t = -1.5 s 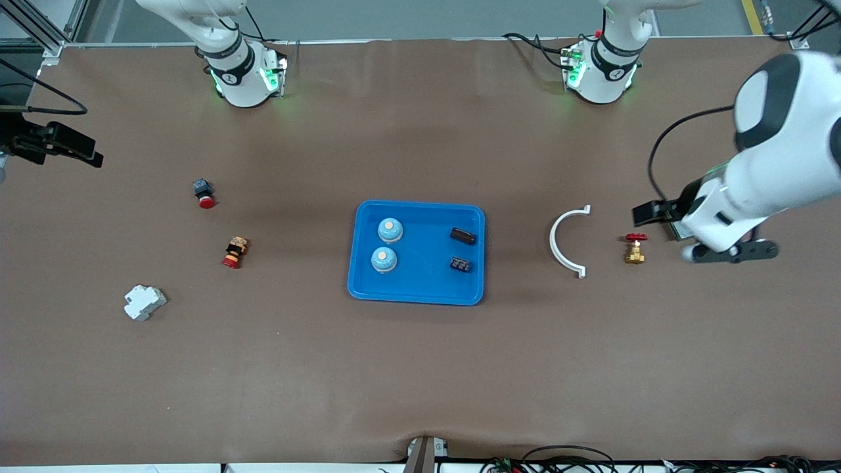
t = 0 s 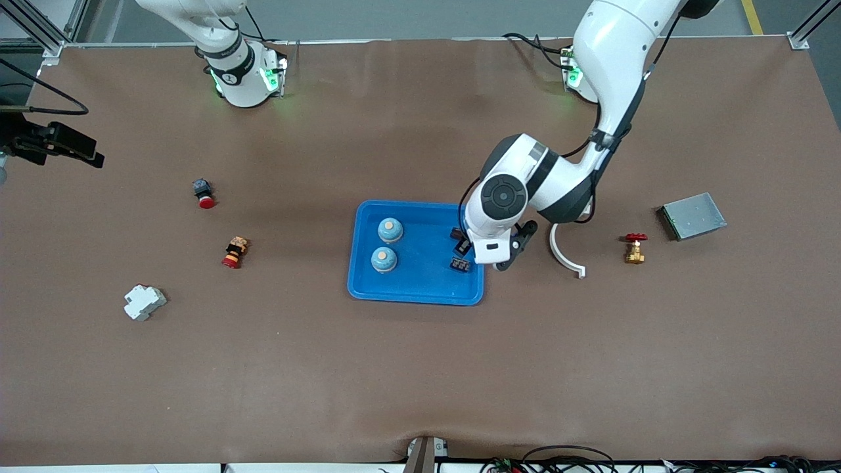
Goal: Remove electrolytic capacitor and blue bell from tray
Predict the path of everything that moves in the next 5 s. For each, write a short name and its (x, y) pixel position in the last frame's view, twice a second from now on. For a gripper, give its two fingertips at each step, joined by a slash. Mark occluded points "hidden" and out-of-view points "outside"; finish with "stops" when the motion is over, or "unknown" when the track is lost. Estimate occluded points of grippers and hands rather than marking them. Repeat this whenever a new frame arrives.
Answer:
dark brown cylindrical capacitor: (463, 236) hidden hidden hidden hidden hidden hidden hidden (594, 252) stops
robot's left gripper: (463, 247)/(483, 221) (453, 249)/(465, 226) (454, 247)/(464, 229) (457, 247)/(462, 238) (490, 257)/(496, 247) (563, 263)/(570, 253) (609, 258)/(617, 249) (601, 254)/(608, 245) (592, 255)/(599, 246) (589, 266)/(607, 243) (620, 277)/(651, 252)
robot's right gripper: (50, 161)/(102, 163) (109, 174)/(159, 173) (207, 185)/(254, 186) (288, 191)/(332, 195) (322, 200)/(364, 203) (342, 213)/(382, 215) (358, 225)/(396, 228) (361, 237)/(398, 240) (356, 248)/(392, 252) (358, 263)/(393, 265) (360, 261)/(394, 263)

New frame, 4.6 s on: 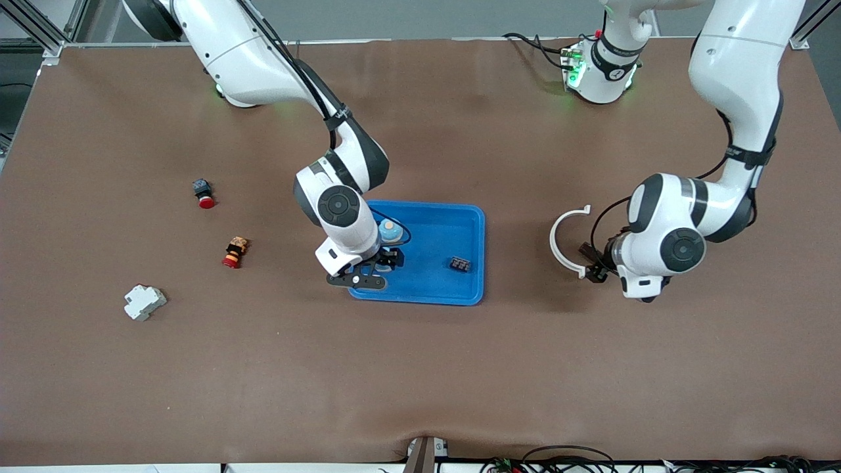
light blue bell: (384, 260) (384, 260) (384, 260) (384, 260) (383, 259) (383, 257) (359, 253) (280, 246) (201, 238) (175, 246) (188, 253)
robot's left gripper: (591, 269)/(611, 243) (625, 277)/(658, 253) (675, 250)/(721, 238) (704, 209)/(758, 202) (704, 186)/(761, 180) (714, 158)/(774, 156) (706, 149)/(764, 147) (703, 149)/(761, 148) stops
robot's right gripper: (358, 263)/(392, 266) (360, 261)/(394, 263) (361, 260)/(395, 262) (365, 257)/(398, 259) (371, 259)/(394, 260) (374, 260)/(396, 261) (344, 250)/(369, 248) (236, 243)/(263, 234) (171, 238)/(197, 226) (157, 253)/(183, 240) (173, 259)/(197, 247)

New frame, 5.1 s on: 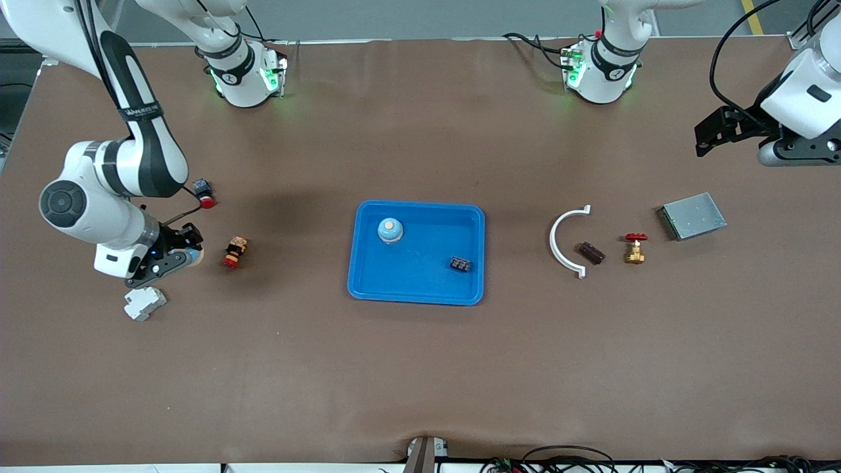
robot's left gripper: (700, 152)/(758, 151) (700, 152)/(757, 151) (700, 153)/(758, 152) (701, 152)/(759, 152) (701, 152)/(759, 152) (685, 166)/(740, 164) (607, 216)/(655, 209) (538, 244)/(578, 233) (514, 259)/(548, 240) (485, 265)/(508, 243) (459, 263)/(474, 245)
robot's right gripper: (175, 259)/(198, 247) (169, 264)/(191, 252) (180, 266)/(201, 254) (184, 268)/(204, 256) (176, 271)/(206, 253) (176, 261)/(210, 247) (229, 247)/(264, 240) (282, 233)/(318, 232) (327, 227)/(362, 230) (357, 228)/(390, 232) (365, 231)/(397, 236)

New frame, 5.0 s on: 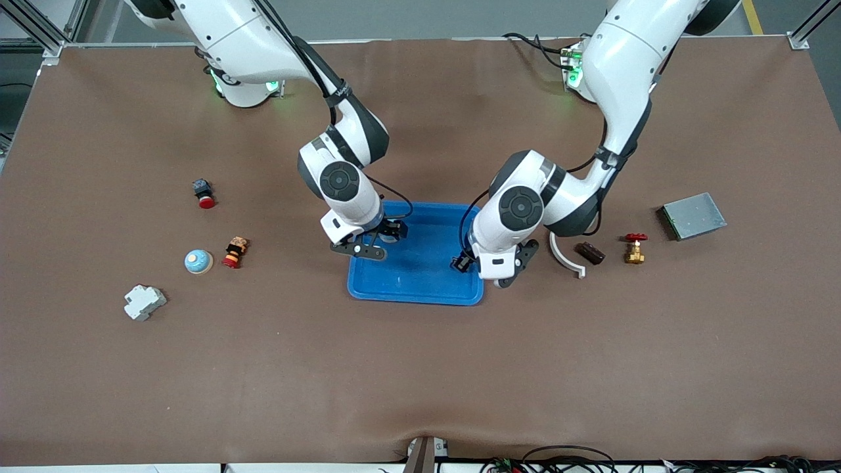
small black capacitor: (460, 264) (460, 264) (462, 264) (478, 265) (493, 265) (522, 267) (618, 274) (668, 276) (688, 277) (683, 282) (679, 282)
light blue bell: (390, 230) (390, 230) (388, 231) (373, 234) (357, 238) (338, 244) (295, 254) (276, 259) stops
robot's left gripper: (459, 263)/(475, 245) (451, 269)/(462, 252) (456, 270)/(462, 260) (456, 270)/(462, 261) (460, 273)/(467, 264) (521, 270)/(530, 260) (621, 276)/(630, 267) (677, 276)/(688, 269) (681, 276)/(691, 270) (680, 282)/(692, 277) (685, 294)/(719, 279)
robot's right gripper: (364, 230)/(397, 236) (371, 230)/(403, 234) (374, 229)/(405, 233) (379, 231)/(402, 234) (375, 233)/(398, 237) (325, 242)/(350, 241) (280, 260)/(305, 254) (258, 271)/(282, 263) (264, 265)/(287, 257) stops

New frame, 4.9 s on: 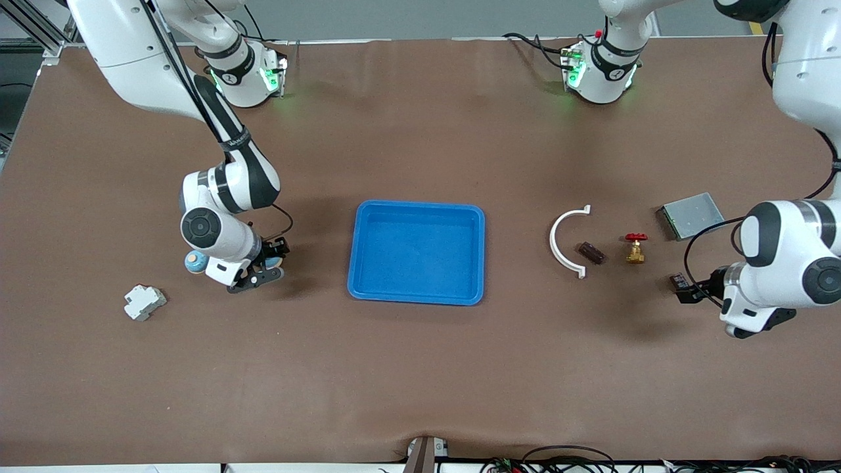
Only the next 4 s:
robot's left gripper: (681, 292)/(711, 279) (712, 284)/(755, 267) (712, 240)/(760, 223) (728, 175)/(784, 164) (737, 145)/(799, 142) (735, 141)/(796, 140) (721, 137)/(778, 137) stops
robot's right gripper: (259, 262)/(282, 254) (254, 265)/(283, 255) (235, 253)/(271, 244) (193, 218)/(235, 210) (151, 182)/(198, 175) (114, 181)/(164, 178) (81, 183)/(131, 184) (68, 185)/(119, 186) (61, 184)/(112, 185)

